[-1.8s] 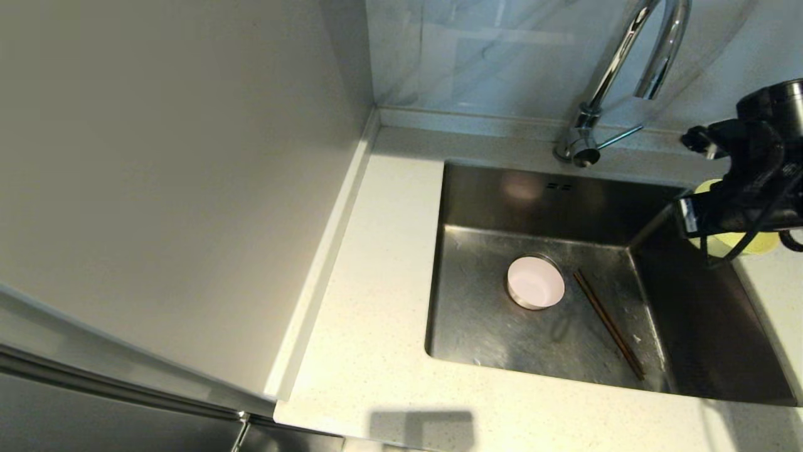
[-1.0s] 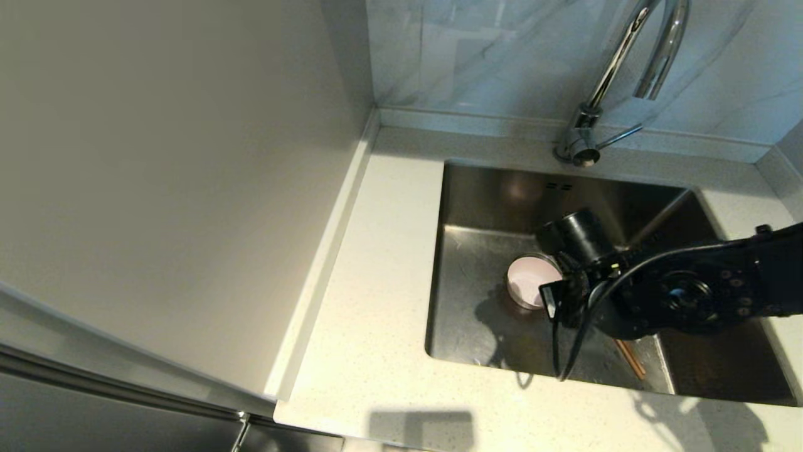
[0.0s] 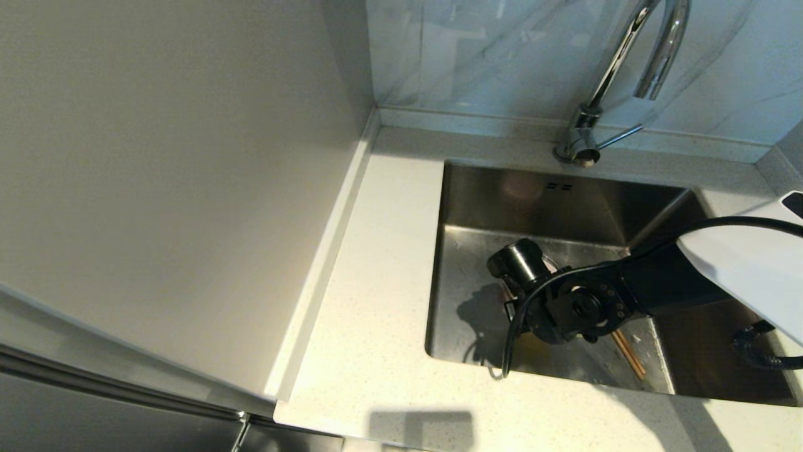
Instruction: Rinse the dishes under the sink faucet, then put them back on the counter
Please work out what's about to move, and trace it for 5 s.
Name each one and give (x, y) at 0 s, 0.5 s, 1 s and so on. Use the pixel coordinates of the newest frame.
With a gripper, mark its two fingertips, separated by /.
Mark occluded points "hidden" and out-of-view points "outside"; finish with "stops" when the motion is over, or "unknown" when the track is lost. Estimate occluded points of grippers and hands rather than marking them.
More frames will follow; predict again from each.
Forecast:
yellow bowl: hidden hidden hidden (531, 283) (518, 264) (508, 250) (503, 245) (500, 247) (498, 251) (483, 278) (479, 284)
robot's right gripper: (539, 306)/(541, 306) (529, 309)/(530, 309) (530, 317)/(531, 317) (502, 291)/(504, 290) (486, 272)/(488, 271) (476, 256)/(477, 256) (463, 249)/(464, 249) (457, 253)/(458, 253) (456, 257)/(457, 257) (448, 250)/(478, 241) (448, 246)/(489, 234)

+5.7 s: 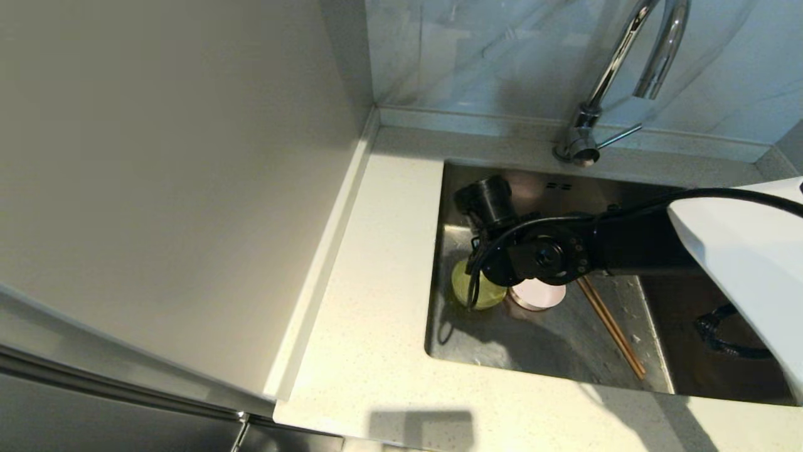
robot's right gripper: (484, 241)/(535, 228) (529, 239)/(589, 226) (635, 230)/(719, 222) (756, 234)/outside outside outside (749, 84)/(751, 85) (714, 86)/(715, 87) (674, 100)/(675, 101) (652, 106)/(653, 106) (648, 107)/(649, 108)

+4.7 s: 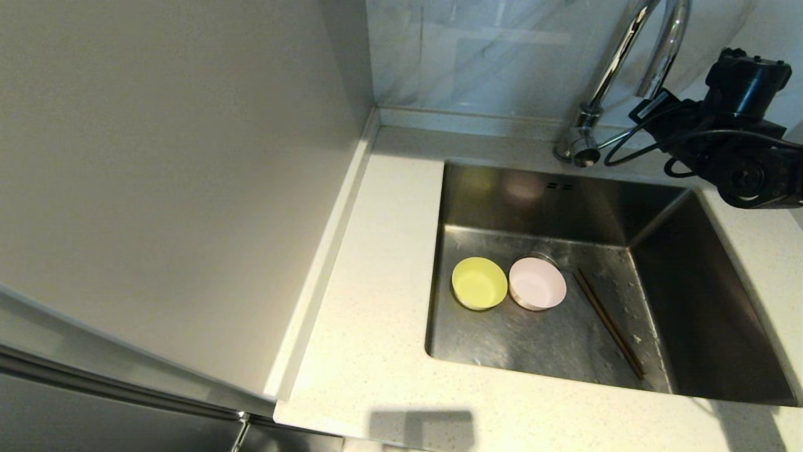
robot's right gripper: (650, 106)/(651, 107) (647, 111)/(648, 112) (648, 126)/(649, 126) (647, 122)/(648, 123) (657, 102)/(658, 103) (649, 109)/(650, 110) (641, 115)/(642, 115) (637, 122)/(638, 123) (644, 134)/(645, 135) (680, 131)/(681, 132) (739, 143)/(741, 144)

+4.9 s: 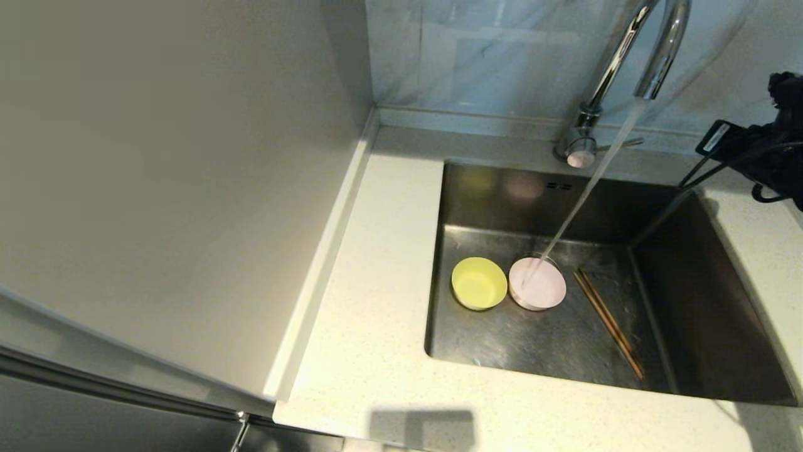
robot's right gripper: (723, 138)/(724, 139) (792, 170)/(793, 171) outside outside outside outside outside outside outside stops

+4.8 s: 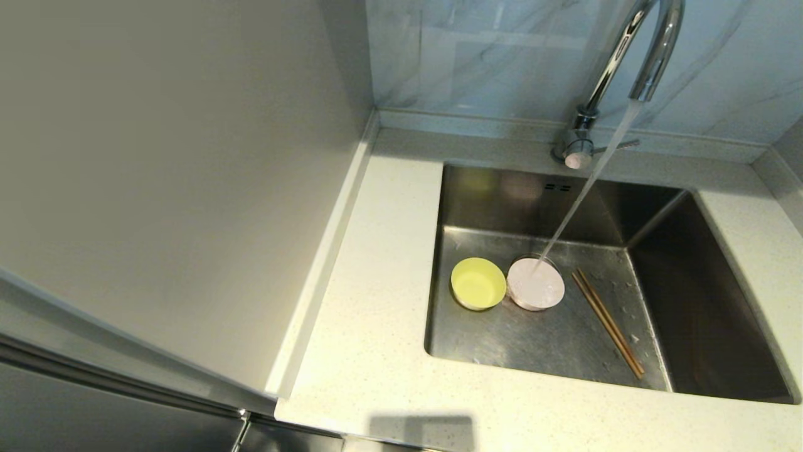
robot's right gripper: outside outside outside outside outside outside outside outside (786, 182)/(786, 184) (753, 163)/(753, 165) (702, 160)/(702, 161)

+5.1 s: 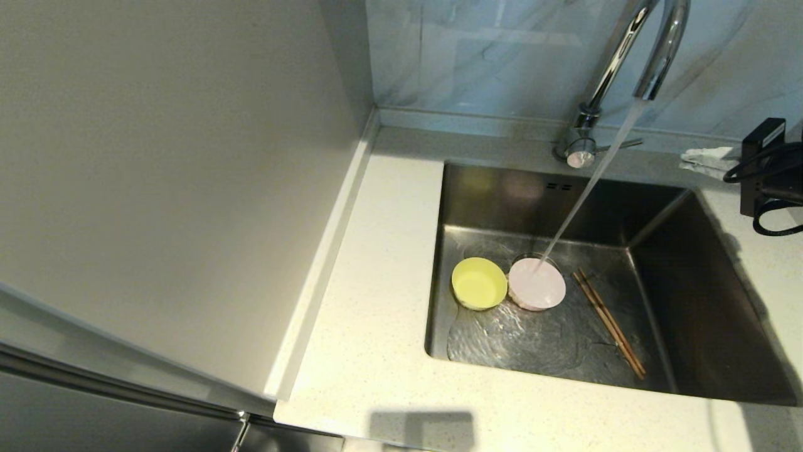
robot's right gripper: (691, 157)/(691, 158) (666, 158)/(666, 160) (651, 154)/(651, 155) (640, 150)/(640, 152) (636, 145)/(636, 146) (635, 138)/(636, 139) (630, 137)/(630, 138) (680, 155)/(680, 156) (780, 195)/(781, 197) outside outside

